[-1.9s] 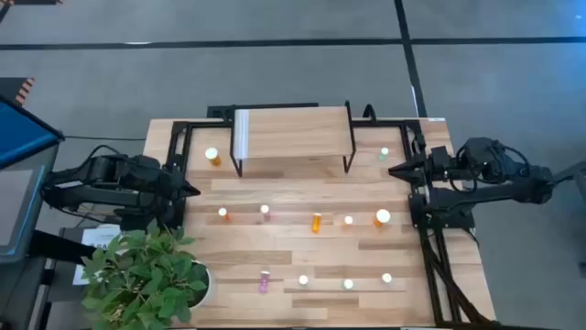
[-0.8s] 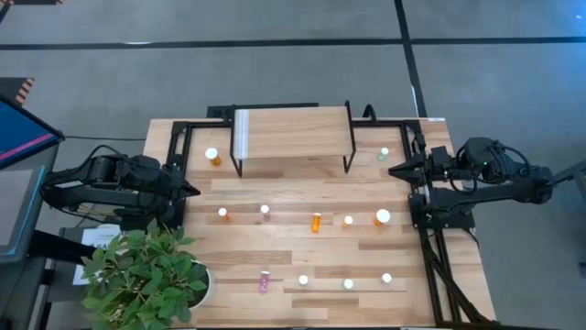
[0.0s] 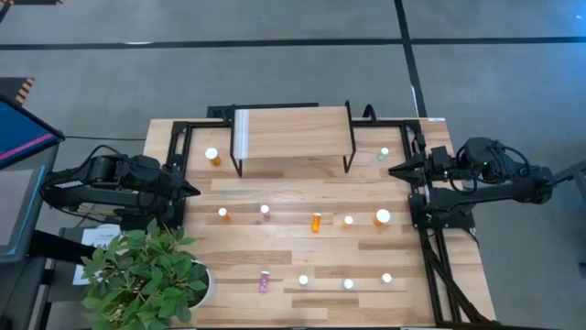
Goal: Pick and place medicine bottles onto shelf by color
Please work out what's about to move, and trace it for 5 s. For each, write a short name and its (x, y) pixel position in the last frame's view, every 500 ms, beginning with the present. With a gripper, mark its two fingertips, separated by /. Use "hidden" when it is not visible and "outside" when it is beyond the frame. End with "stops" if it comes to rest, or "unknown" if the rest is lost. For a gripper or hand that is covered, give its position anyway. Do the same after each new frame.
robot's left gripper: (201, 194)/(201, 194) (201, 194)/(201, 194) (201, 193)/(201, 193) (201, 190)/(201, 190) (204, 188)/(204, 188) (209, 184)/(209, 184) (210, 181)/(210, 181) (211, 172)/(211, 172) (219, 170)/(219, 170) (227, 171)/(227, 171) (227, 171)/(227, 171)
robot's right gripper: (387, 173)/(387, 169) (387, 173)/(387, 169) (387, 173)/(387, 169) (387, 173)/(387, 169) (387, 173)/(387, 169) (387, 173)/(387, 169) (390, 168)/(389, 165) (381, 154)/(382, 151) (395, 160)/(401, 156) (384, 152)/(395, 146) (387, 146)/(398, 143)

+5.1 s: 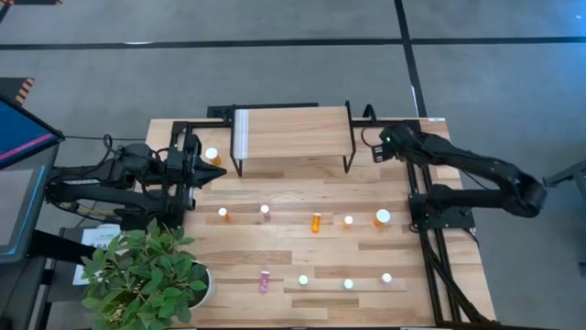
robot's right gripper: (386, 146)/(397, 144) (379, 148)/(391, 146) (377, 152)/(389, 149) (380, 151)/(387, 150) (379, 137)/(385, 136) (364, 97)/(371, 95) (338, 98)/(344, 93) (331, 109)/(336, 103) (329, 108)/(335, 103) (329, 111)/(334, 105) (327, 114)/(335, 107)

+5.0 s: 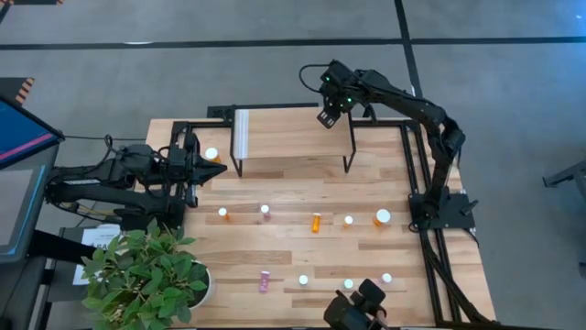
robot's left gripper: (228, 167)/(228, 167) (228, 167)/(228, 167) (227, 165)/(227, 165) (226, 157)/(226, 157) (248, 163)/(248, 163) (249, 164)/(249, 164) (231, 155)/(231, 155) (247, 169)/(247, 169) (259, 177)/(259, 179) (256, 184)/(256, 187) (255, 198)/(254, 201)
robot's right gripper: (327, 114)/(335, 107) (334, 111)/(344, 101) (338, 119)/(347, 107) (340, 176)/(345, 163) (345, 213)/(349, 199) (346, 223)/(351, 209) (346, 222)/(351, 208) (341, 229)/(345, 214) (344, 251)/(346, 235) (340, 283)/(343, 266) (349, 300)/(354, 283)

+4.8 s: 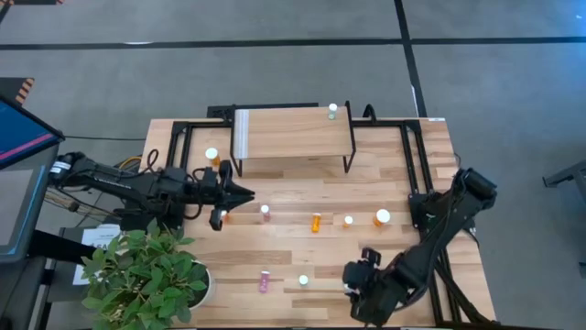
robot's right gripper: (346, 295)/(350, 278) (350, 290)/(356, 275) (350, 283)/(355, 267) (359, 269)/(365, 255) (358, 260)/(362, 249) (349, 258)/(354, 247) (350, 276)/(354, 266) (349, 281)/(353, 271) (347, 283)/(349, 271) (348, 280)/(351, 268) (349, 288)/(352, 278)

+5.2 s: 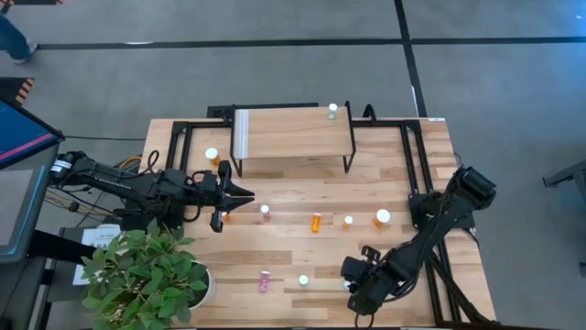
robot's right gripper: (348, 288)/(351, 279) (346, 290)/(350, 276) (347, 294)/(352, 279) (347, 292)/(352, 277) (347, 287)/(351, 277) (348, 286)/(350, 277) (343, 276)/(345, 268) (321, 218)/(324, 209) (327, 156)/(331, 148) (344, 140)/(349, 134) (337, 126)/(343, 120)

